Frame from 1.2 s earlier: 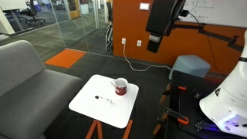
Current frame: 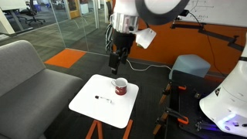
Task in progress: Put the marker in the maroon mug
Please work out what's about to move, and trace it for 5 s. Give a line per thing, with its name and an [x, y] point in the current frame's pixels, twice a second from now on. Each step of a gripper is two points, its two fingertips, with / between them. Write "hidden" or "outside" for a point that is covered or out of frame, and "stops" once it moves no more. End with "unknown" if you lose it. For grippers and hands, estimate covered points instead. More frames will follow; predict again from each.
white marker with black cap: [103, 99] [103, 99] [103, 99] [103, 99] [103, 99] [103, 100] [100, 98] [98, 95] [98, 85] hidden hidden
gripper: [122, 63]/[114, 72] [113, 83]/[105, 94] [107, 91]/[99, 101] [106, 92]/[98, 101] [106, 94]/[101, 100] [104, 97]/[100, 101] [100, 98]/[99, 99] [97, 94]/[95, 95] [98, 82]/[96, 84] [104, 78]/[102, 79] [109, 73]/[107, 73]

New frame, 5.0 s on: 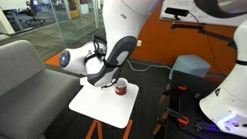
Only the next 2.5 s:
gripper: [109, 73]/[107, 73] [122, 68]/[119, 67] [127, 74]/[125, 73] [127, 77]/[125, 76] [125, 79]/[120, 77] unknown

